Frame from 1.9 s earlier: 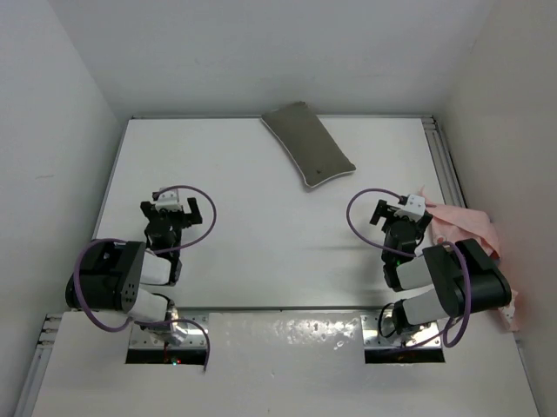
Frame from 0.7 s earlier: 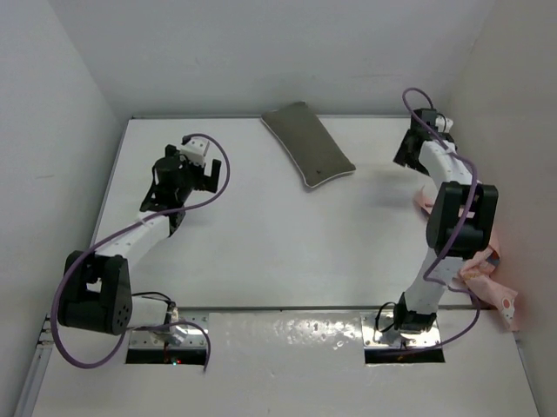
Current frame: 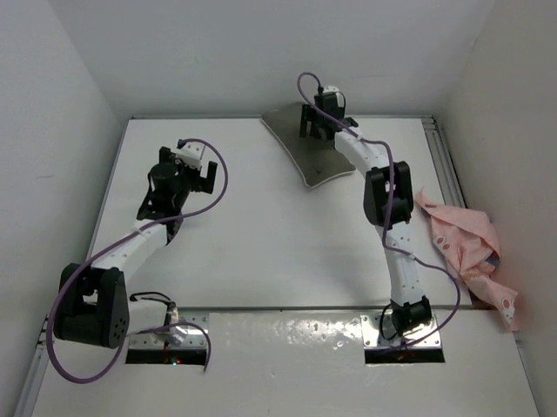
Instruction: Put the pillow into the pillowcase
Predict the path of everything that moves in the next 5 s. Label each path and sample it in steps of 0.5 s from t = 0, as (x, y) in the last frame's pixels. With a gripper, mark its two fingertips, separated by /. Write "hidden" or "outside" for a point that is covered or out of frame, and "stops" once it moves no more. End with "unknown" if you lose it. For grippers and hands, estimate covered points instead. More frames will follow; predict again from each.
dark grey pillow: (308, 144) (266, 198) (259, 196) (252, 200) (248, 203) stops
pink printed pillowcase: (469, 248) (469, 248) (469, 248) (469, 248) (469, 248) (469, 248) (468, 248) (315, 146) (257, 176) (259, 197) (297, 177)
robot's left gripper: (180, 159)/(212, 169) (176, 157)/(209, 166) (178, 161)/(210, 173) (175, 159)/(207, 170) (173, 158)/(206, 170) (186, 161)/(210, 174) (187, 162)/(212, 175) (196, 167)/(221, 183) (196, 167)/(223, 185) (206, 179)/(215, 185) (191, 172)/(216, 186)
robot's right gripper: (306, 131)/(328, 132) (275, 191)/(276, 189) (265, 178)/(267, 177) (251, 181)/(253, 180) (271, 161)/(288, 155) (413, 215)/(442, 219) (432, 215)/(433, 215) (313, 132)/(314, 132) (311, 150)/(338, 153) (290, 161)/(316, 157) (281, 178)/(282, 177)

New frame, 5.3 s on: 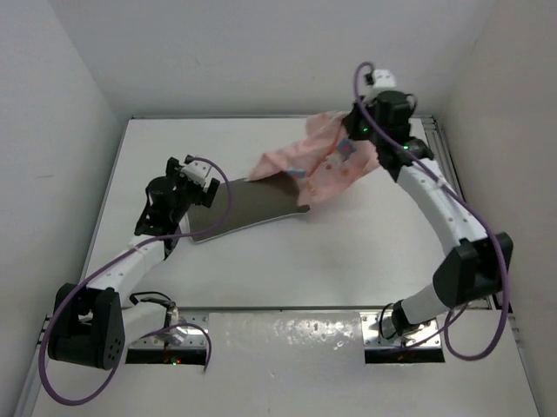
pink printed pillowcase: (324, 160) (351, 164) (344, 182) (337, 194) (333, 175) (296, 166) (260, 200) (255, 208) stops
robot's left gripper: (187, 167)/(214, 181) (186, 165)/(213, 178) (187, 167)/(213, 181) (188, 169)/(214, 183) (188, 169)/(214, 183) (176, 166)/(206, 176) (195, 173)/(217, 192) (177, 189)/(204, 194) (176, 207)/(200, 201) (169, 211)/(193, 202) (169, 209)/(187, 200)
robot's right gripper: (342, 121)/(343, 121) (308, 154)/(316, 147) (337, 154)/(339, 153) (336, 178)/(362, 185) (345, 170)/(346, 170) (275, 116)/(276, 116) (310, 161)/(332, 159) (302, 178)/(322, 181) (292, 186)/(303, 189) (295, 186)/(310, 187) (298, 183)/(314, 184)

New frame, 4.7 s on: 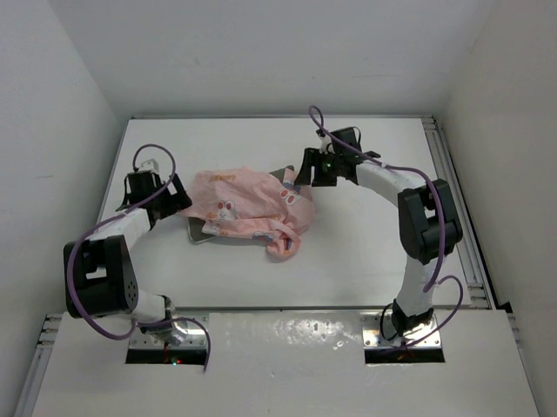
pink printed pillowcase: (252, 208) (252, 208) (228, 180) (219, 176) (232, 195) (233, 190) (233, 189) (233, 189) (207, 182) (216, 192) (218, 191)
robot's left gripper: (164, 212)/(190, 200) (180, 201)/(181, 200) (143, 126)/(145, 126) (181, 50)/(182, 51) (293, 153)/(298, 180) (208, 123)/(215, 126) (178, 173)/(205, 176) (212, 175)/(213, 176) (132, 88)/(133, 88) (105, 66)/(110, 70) (193, 157)/(210, 183)
robot's right gripper: (296, 183)/(311, 184) (298, 180)/(316, 180) (304, 161)/(323, 160) (307, 141)/(326, 139) (347, 127)/(369, 133) (281, 158)/(304, 151) (264, 182)/(281, 174) (273, 180)/(276, 178) (237, 156)/(237, 156) (192, 159)/(192, 158) (207, 148)/(207, 148)

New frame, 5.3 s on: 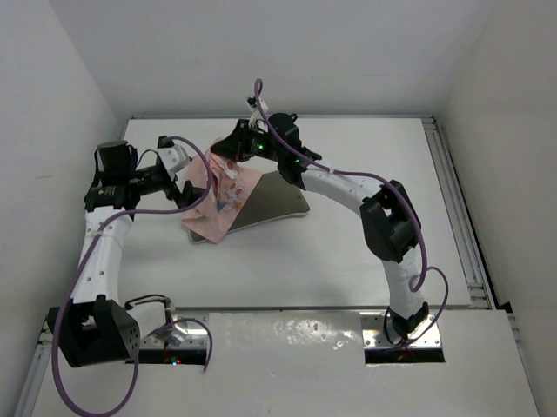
pink printed pillowcase: (219, 191) (220, 191) (215, 188) (197, 171) (175, 150) (180, 182) (189, 203) (189, 201) (189, 197) (201, 189) (204, 190)
robot's left gripper: (193, 160)/(209, 191) (212, 175)/(229, 201) (201, 185)/(202, 186) (140, 138)/(142, 140) (123, 85)/(125, 86) (179, 116)/(182, 121) (243, 147)/(256, 177) (165, 171)/(185, 181) (173, 222)/(190, 247) (157, 236)/(158, 237) (115, 221)/(123, 231)
robot's right gripper: (213, 148)/(214, 148) (213, 147)/(214, 147) (217, 146)/(217, 146) (201, 156)/(201, 156) (185, 150)/(185, 150) (242, 172)/(245, 172) (300, 173)/(317, 174) (254, 171)/(273, 163) (250, 173)/(263, 166) (257, 158)/(257, 158) (276, 152)/(288, 161)

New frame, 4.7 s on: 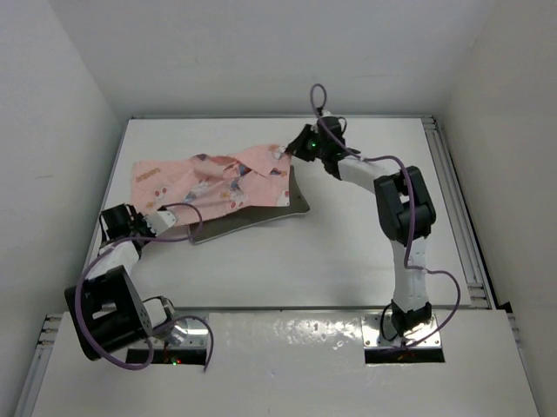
dark grey pillow: (248, 203) (248, 203) (248, 203) (248, 203) (277, 203) (323, 201) (327, 199) (340, 195) (347, 185) (305, 197) (290, 213)
pink printed pillowcase: (209, 186) (202, 192) (202, 192) (202, 191) (200, 190) (193, 190) (184, 202) (181, 205) (180, 208) stops
robot's left gripper: (132, 235)/(133, 237) (107, 204)/(129, 228) (220, 152)/(238, 176) (223, 170)/(241, 184) (210, 176)/(211, 177) (194, 169)/(195, 170) (190, 210)/(192, 213) (197, 204)/(198, 205) (221, 200)/(222, 201) (224, 194)/(225, 196) (229, 193)/(230, 194)
robot's right gripper: (284, 149)/(284, 150) (291, 156)/(305, 167) (290, 178)/(304, 187) (285, 183)/(299, 191) (308, 193)/(309, 194) (360, 192)/(384, 201) (308, 180)/(330, 164) (319, 191)/(320, 190) (345, 168)/(349, 168) (296, 180)/(300, 179) (280, 193)/(284, 192)

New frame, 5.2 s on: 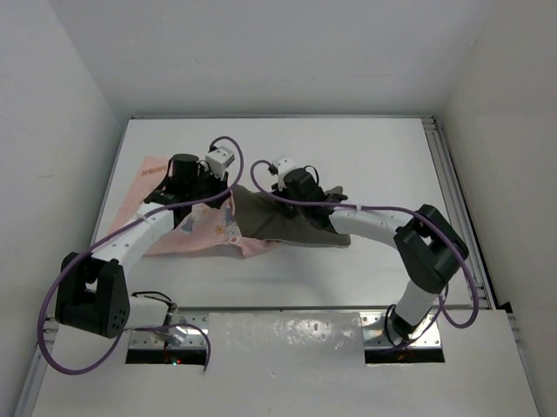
dark grey pillow: (289, 218) (286, 236) (295, 236) (296, 235) (292, 243) (284, 249) (276, 248) (276, 243) (283, 229) stops
pink printed pillowcase: (183, 213) (191, 233) (193, 234) (193, 233) (192, 229) (190, 227) (189, 226) (191, 223) (194, 223) (192, 225) (191, 227)
robot's left gripper: (229, 192)/(231, 193) (222, 196)/(224, 197) (231, 209)/(247, 226) (234, 230)/(237, 234) (219, 204)/(220, 205) (223, 205)/(224, 206) (228, 198)/(229, 199) (240, 205)/(241, 206) (241, 211)/(245, 218) (225, 207)/(236, 221) (220, 219)/(232, 229)
robot's right gripper: (277, 205)/(281, 203) (277, 226)/(280, 223) (283, 222)/(286, 220) (283, 223)/(286, 221) (282, 232)/(284, 229) (273, 239)/(275, 236) (256, 239)/(257, 235) (259, 225)/(261, 222) (265, 208)/(268, 207) (261, 216)/(270, 211) (268, 211)/(289, 200)

